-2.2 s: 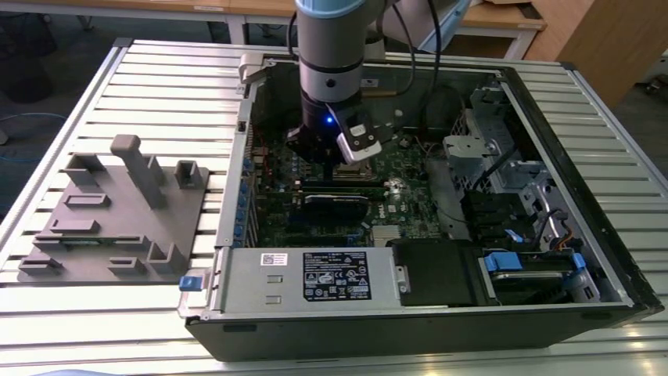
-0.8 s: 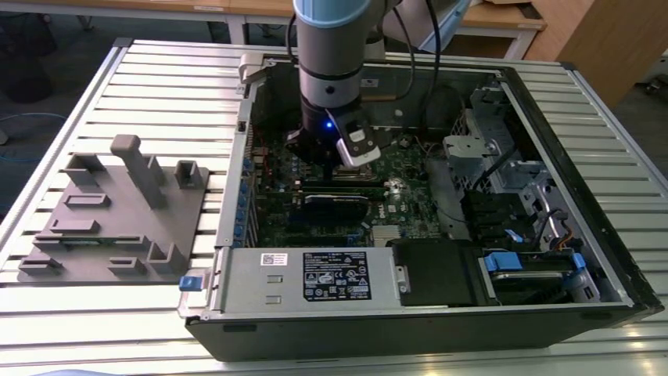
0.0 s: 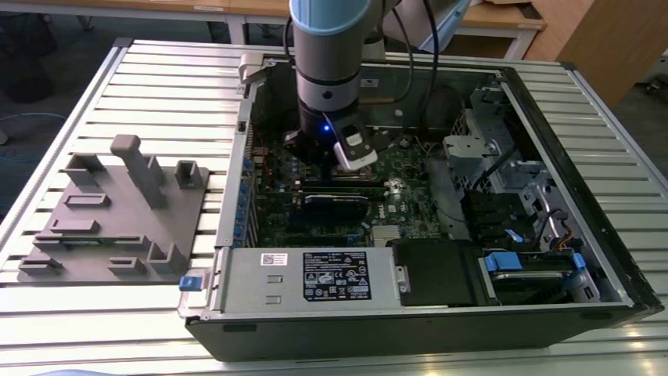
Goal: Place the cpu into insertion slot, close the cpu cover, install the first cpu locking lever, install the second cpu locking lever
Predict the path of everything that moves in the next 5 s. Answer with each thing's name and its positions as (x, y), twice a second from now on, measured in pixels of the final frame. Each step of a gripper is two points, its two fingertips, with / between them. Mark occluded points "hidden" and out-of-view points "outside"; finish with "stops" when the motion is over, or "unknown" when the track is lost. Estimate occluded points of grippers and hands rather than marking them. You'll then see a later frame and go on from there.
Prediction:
gripper: (327, 177)/(327, 177) (327, 178)/(327, 178) (327, 177)/(326, 177) (327, 177)/(326, 177) (327, 174)/(327, 174) (328, 172)/(327, 172) (328, 170)/(328, 170) (328, 168)/(328, 168) (328, 165)/(328, 165) stops

